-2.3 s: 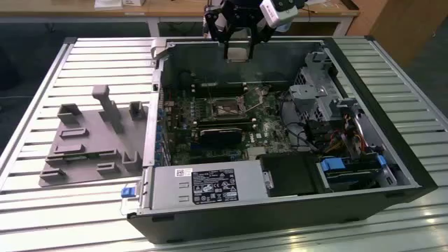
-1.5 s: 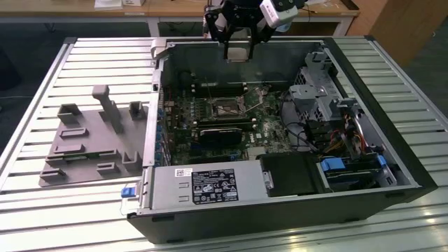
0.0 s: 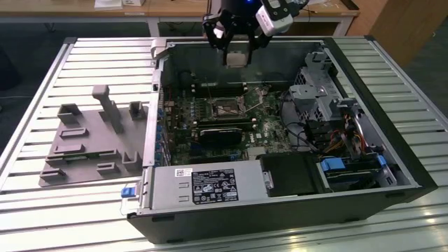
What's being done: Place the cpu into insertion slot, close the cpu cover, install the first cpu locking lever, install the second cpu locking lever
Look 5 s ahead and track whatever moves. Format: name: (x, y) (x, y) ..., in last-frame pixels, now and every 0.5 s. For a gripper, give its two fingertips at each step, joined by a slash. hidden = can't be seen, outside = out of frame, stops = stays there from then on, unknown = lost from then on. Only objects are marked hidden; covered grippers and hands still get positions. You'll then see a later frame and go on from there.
silver cpu chip: (236, 60) (236, 62) (235, 65) (235, 67) (235, 69) (234, 72) (234, 74) (234, 75) (234, 77) stops
gripper: (246, 65)/(226, 65) (245, 67)/(225, 68) (245, 70)/(225, 70) (244, 71)/(225, 72) (244, 74)/(225, 74) (244, 76)/(225, 77) (244, 78)/(225, 79) (244, 80)/(225, 79) (244, 81)/(225, 80) (245, 83)/(226, 81) (245, 85)/(227, 82)

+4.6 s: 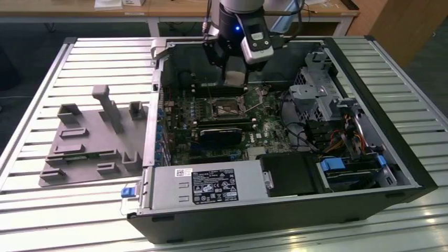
silver cpu chip: (234, 78) (234, 80) (234, 82) (234, 84) (233, 85) (232, 87) (231, 88) (231, 89) (232, 90) stops
gripper: (245, 84)/(226, 81) (245, 86)/(227, 82) (245, 88)/(227, 83) (245, 90)/(227, 85) (244, 92)/(227, 86) (242, 94)/(226, 87) (241, 95)/(226, 88) (241, 97)/(226, 88) (241, 98)/(227, 89) stops

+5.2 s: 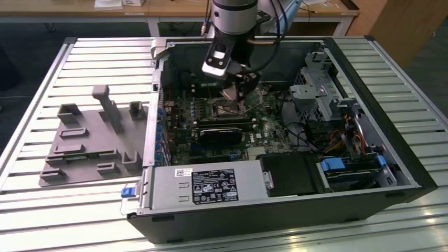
gripper: (240, 102)/(229, 91) (239, 104)/(230, 92) (238, 105)/(230, 93) (238, 107)/(231, 94) (237, 108)/(232, 95) (236, 109)/(233, 96) (235, 110)/(232, 97) (233, 110)/(231, 97) stops

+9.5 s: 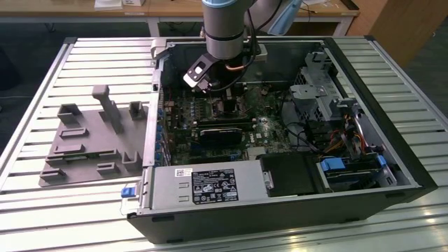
gripper: (228, 116)/(226, 104) (228, 116)/(226, 104) (228, 117)/(226, 104) (228, 117)/(226, 103) (228, 117)/(226, 102) (229, 114)/(226, 100) (229, 112)/(226, 98) (229, 110)/(227, 96) stops

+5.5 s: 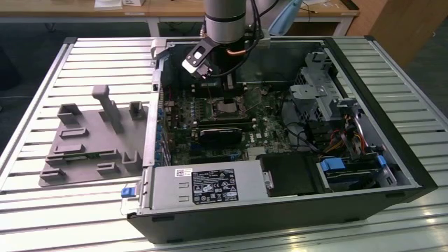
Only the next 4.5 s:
gripper: (229, 106)/(228, 98) (228, 104)/(228, 100) (228, 102)/(228, 102) (228, 102)/(228, 102) (228, 101)/(228, 101) (229, 97)/(229, 97) (229, 93)/(229, 93) (230, 89)/(230, 89) stops

